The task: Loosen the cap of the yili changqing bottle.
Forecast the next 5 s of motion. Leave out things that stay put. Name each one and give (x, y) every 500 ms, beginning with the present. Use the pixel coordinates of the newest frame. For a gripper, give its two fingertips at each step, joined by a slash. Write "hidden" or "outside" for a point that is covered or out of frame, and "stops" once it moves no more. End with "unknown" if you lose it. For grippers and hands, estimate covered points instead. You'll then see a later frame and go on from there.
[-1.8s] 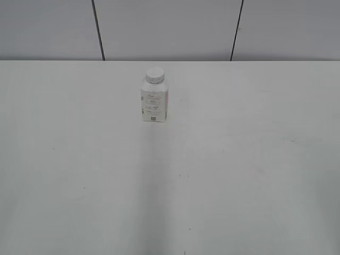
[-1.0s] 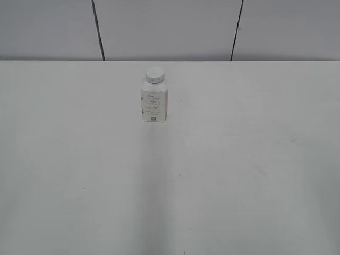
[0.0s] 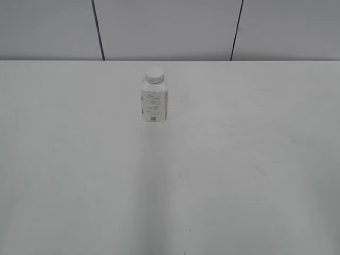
robot's left gripper: outside outside outside outside outside outside outside outside outside outside outside/(15, 82)

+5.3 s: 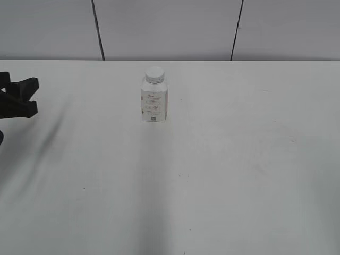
white Yili Changqing bottle: (155, 99) (155, 99) (155, 99) (155, 99) (155, 97) (157, 95) (161, 98) (164, 101) (167, 105) (172, 111) (190, 123)
white bottle cap: (155, 74) (155, 74) (155, 74) (155, 74) (155, 73) (157, 71) (161, 74) (165, 76) (168, 81) (173, 86) (193, 98)
robot's left gripper: (15, 75)/(35, 80) (60, 75)/(74, 82) (95, 80)/(102, 89) (135, 88)/(142, 104) (144, 89)/(151, 105) (148, 84)/(155, 100) (154, 85)/(159, 101) (160, 91)/(164, 103) (162, 95)/(165, 106) (165, 101)/(167, 112) (191, 115)/(192, 127)

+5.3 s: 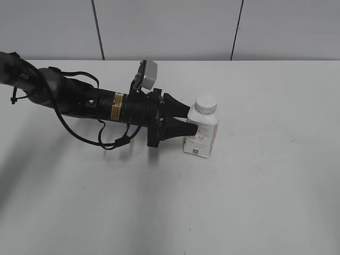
robot's right gripper: outside outside outside outside outside (248, 77)/(274, 71) (201, 92)/(227, 93) (196, 103)/(222, 104) (196, 102)/(221, 102) (195, 104)/(220, 104) (199, 106)/(215, 102)

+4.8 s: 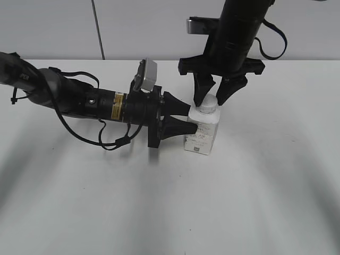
robot's right gripper: (198, 105)/(216, 103) (204, 109)/(211, 98) (205, 110)/(206, 98) (193, 97)/(202, 82) (188, 90)/(214, 89) (192, 99)/(219, 98) (195, 102)/(221, 100) (194, 105)/(219, 104) (196, 110)/(215, 108) (202, 115)/(208, 103) (203, 114)/(204, 98)

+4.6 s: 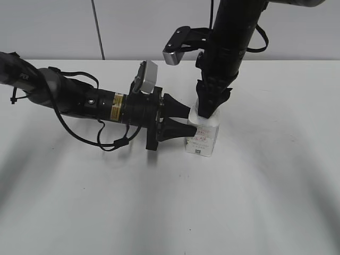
white bottle cap: (207, 105) (207, 104) (207, 104) (207, 104) (207, 104) (208, 104) (207, 105) (202, 90) (212, 78) (254, 98) (302, 125)
robot's right gripper: (204, 116)/(206, 103) (201, 111)/(203, 92) (183, 82)/(206, 73) (188, 91)/(218, 91) (191, 100)/(221, 100) (197, 106)/(220, 106) (199, 108)/(216, 104) (203, 99)/(206, 86) (207, 84)/(214, 72) (253, 74)/(269, 68) (297, 123)/(315, 120)

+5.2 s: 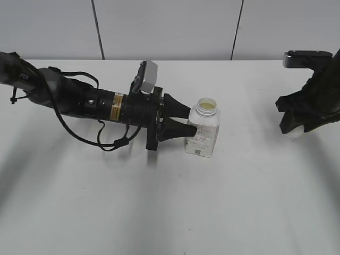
white bottle cap: (294, 130) (284, 143) (278, 150) stops
robot's left gripper: (197, 119)/(197, 132) (197, 119)/(197, 132) (197, 118)/(197, 133) (179, 117)/(177, 136) (154, 72)/(154, 90) outside/(112, 8) outside (1, 31)/(25, 40) outside/(19, 61) outside outside
robot's right gripper: (286, 131)/(304, 129) (273, 149)/(290, 149) (266, 149)/(291, 149) (263, 143)/(288, 143) (264, 127)/(288, 126) (265, 101)/(290, 100) (267, 100)/(291, 99) (269, 99)/(294, 97) (294, 82)/(320, 77) (324, 54)/outside outside

